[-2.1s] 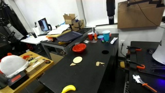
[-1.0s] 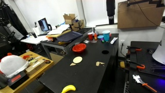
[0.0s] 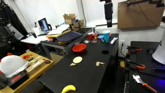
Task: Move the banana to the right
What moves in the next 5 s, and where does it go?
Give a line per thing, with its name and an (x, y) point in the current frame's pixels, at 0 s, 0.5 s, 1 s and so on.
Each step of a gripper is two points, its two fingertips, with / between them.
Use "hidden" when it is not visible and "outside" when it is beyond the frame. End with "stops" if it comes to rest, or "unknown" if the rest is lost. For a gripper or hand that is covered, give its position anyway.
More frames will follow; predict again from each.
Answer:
yellow toy banana: (69, 89) (69, 89) (69, 89) (69, 89) (69, 89) (69, 89) (69, 89) (68, 90) (68, 92) (67, 84) (71, 67)
gripper: (109, 22)/(109, 27) (100, 35)/(100, 40) (91, 45)/(90, 52) (86, 55)/(86, 62) (80, 64)/(79, 72) (72, 75)/(71, 85) (69, 85)/outside (69, 89)/outside (69, 92)/outside (66, 84)/(66, 88) (71, 65)/(70, 68)

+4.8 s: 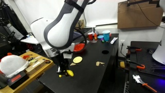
yellow toy banana: (67, 73) (76, 58) (86, 46) (95, 40) (100, 35) (101, 32) (102, 28) (105, 27) (107, 25) (108, 25) (104, 28)
gripper: (68, 72)/(67, 76) (77, 57)/(76, 60) (87, 46)/(86, 48) (97, 39)/(95, 41) (101, 34)/(99, 36) (103, 30)/(101, 31) (103, 29)/(101, 30) (103, 29)/(101, 31) (108, 26)/(105, 27) (110, 24)/(108, 25) (106, 27)/(104, 28)

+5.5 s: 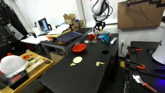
yellow toy banana: (101, 31) (99, 32) (100, 33) (100, 35) (99, 36) (97, 39) (96, 42) stops
gripper: (102, 31)/(100, 32) (100, 31)/(98, 32) (101, 33)/(99, 34) (101, 35)/(100, 36) (100, 36)/(99, 37) (101, 36)/(98, 38) (99, 34)/(94, 37) (97, 34)/(92, 37) (100, 37)/(95, 40) (98, 39)/(93, 42) (96, 39)/(91, 42)

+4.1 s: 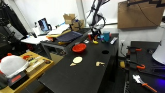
yellow toy banana: (96, 42) (96, 42) (96, 42) (96, 42) (96, 42) (96, 42) (97, 41) (99, 41) stops
gripper: (100, 37)/(95, 41) (98, 39)/(93, 43) (96, 39)/(91, 42) (93, 40)/(88, 42) (92, 42)/(87, 43) (93, 42)/(87, 43) (93, 42)/(88, 44) (98, 39)/(93, 42) (97, 40)/(92, 42) (95, 39)/(89, 41) (95, 37)/(90, 40)

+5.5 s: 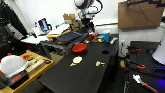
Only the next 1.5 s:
gripper: (94, 32)/(89, 36) (92, 28)/(88, 32) (90, 19)/(86, 23) (93, 9)/(88, 12)

